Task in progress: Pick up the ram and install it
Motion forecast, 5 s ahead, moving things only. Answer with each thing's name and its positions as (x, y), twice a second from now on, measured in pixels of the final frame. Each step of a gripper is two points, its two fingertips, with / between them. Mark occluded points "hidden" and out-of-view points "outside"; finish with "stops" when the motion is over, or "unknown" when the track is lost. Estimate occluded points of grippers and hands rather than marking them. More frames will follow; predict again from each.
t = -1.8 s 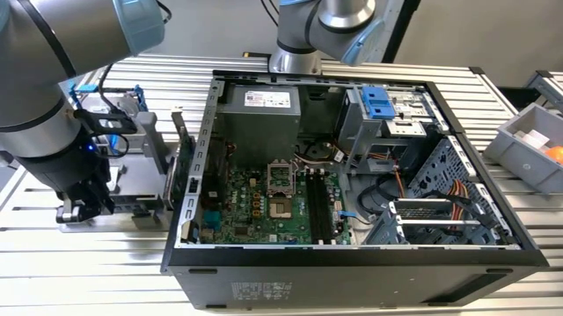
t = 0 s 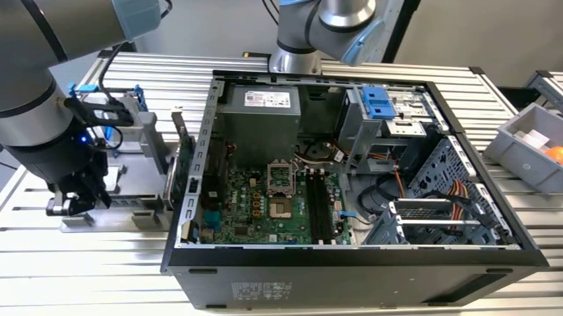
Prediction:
RAM stick: (103, 202) (101, 201) (99, 200) (96, 199) (95, 198) (93, 196) (92, 194) (90, 192) (89, 191) (88, 189) (87, 186)
gripper: (102, 204)/(102, 204) (100, 202)/(100, 202) (100, 201)/(100, 201) (99, 199)/(99, 199) (97, 198)/(97, 198) (96, 196)/(96, 196) (95, 194)/(95, 194) (94, 192)/(94, 192) (92, 190)/(92, 190) (91, 188)/(91, 188) (90, 186)/(90, 186)

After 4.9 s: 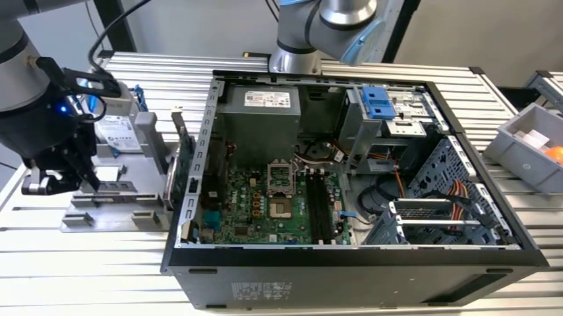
RAM stick: (87, 187) (86, 184) (85, 180) (84, 176) (82, 170) (81, 164) (79, 160) (78, 157) (77, 154) (76, 152) (75, 150)
gripper: (90, 186)/(90, 186) (89, 183)/(89, 183) (87, 179)/(87, 179) (86, 175)/(86, 175) (85, 169)/(85, 169) (83, 163)/(83, 163) (82, 157)/(82, 157) (80, 153)/(80, 153) stops

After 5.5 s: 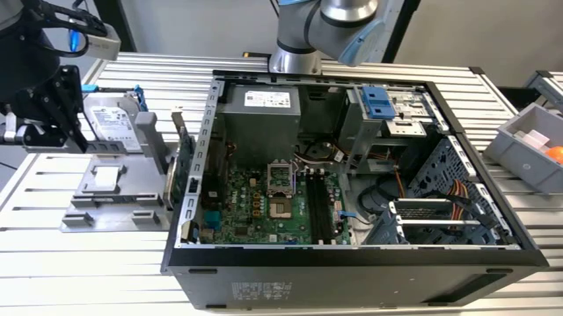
RAM stick: (73, 147) (71, 144) (69, 140) (67, 136) (64, 133) (65, 133) (69, 132) (77, 131) (88, 130) (101, 130) (111, 130)
gripper: (78, 147)/(78, 147) (76, 144)/(76, 144) (74, 140)/(74, 140) (71, 134)/(71, 134) (69, 132)/(69, 132) (69, 132)/(69, 132) (74, 131)/(74, 131) (82, 129)/(82, 129) (95, 129)/(95, 129) (107, 129)/(107, 129) (117, 129)/(117, 129)

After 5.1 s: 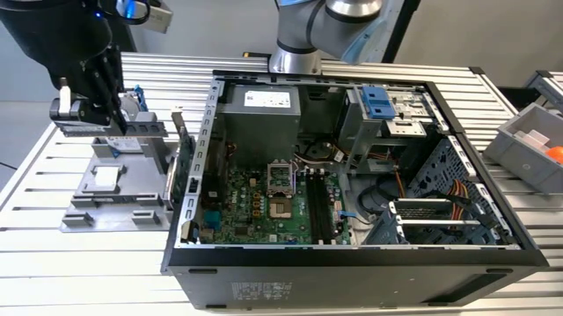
RAM stick: (113, 130) (124, 129) (134, 129) (144, 129) (154, 128) (163, 128) (171, 127) (180, 127) (190, 126) (200, 126) (210, 126)
gripper: (119, 129)/(119, 129) (129, 129)/(129, 129) (140, 129)/(140, 129) (151, 129)/(151, 129) (161, 128)/(161, 128) (171, 128)/(171, 128) (180, 128)/(180, 128) (188, 128)/(188, 128) (197, 127)/(197, 127) (206, 127)/(206, 127) (216, 126)/(216, 126)

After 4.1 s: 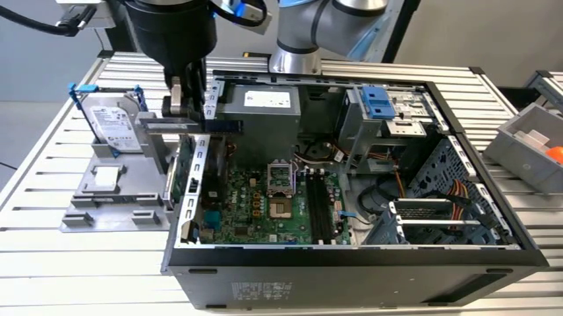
RAM stick: (192, 126) (202, 126) (212, 125) (223, 125) (232, 124) (241, 124) (249, 124) (256, 123) (263, 123) (271, 122) (279, 122)
gripper: (199, 127)/(199, 127) (208, 126)/(208, 126) (218, 126)/(218, 126) (227, 126)/(227, 126) (237, 125)/(237, 125) (247, 125)/(247, 125) (256, 125)/(256, 125) (263, 125)/(263, 125) (269, 124)/(269, 124) (277, 123)/(277, 123) (284, 123)/(284, 123)

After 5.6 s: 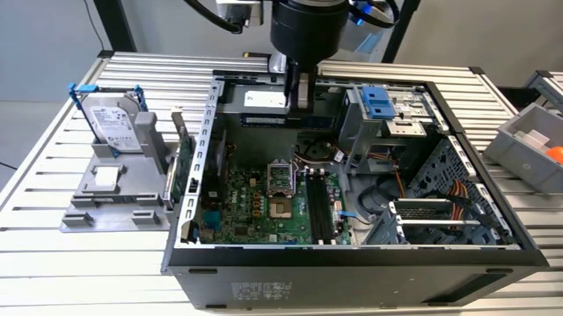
RAM stick: (289, 121) (292, 120) (296, 120) (300, 119) (303, 118) (308, 116) (319, 115) (328, 115) (334, 114) (340, 114) (344, 114)
gripper: (292, 123)/(292, 123) (297, 123)/(297, 123) (301, 122)/(301, 122) (304, 121)/(304, 121) (307, 119)/(307, 119) (312, 118)/(312, 118) (324, 116)/(324, 116) (330, 116)/(330, 116) (338, 116)/(338, 116) (346, 116)/(346, 116) (346, 116)/(346, 116)

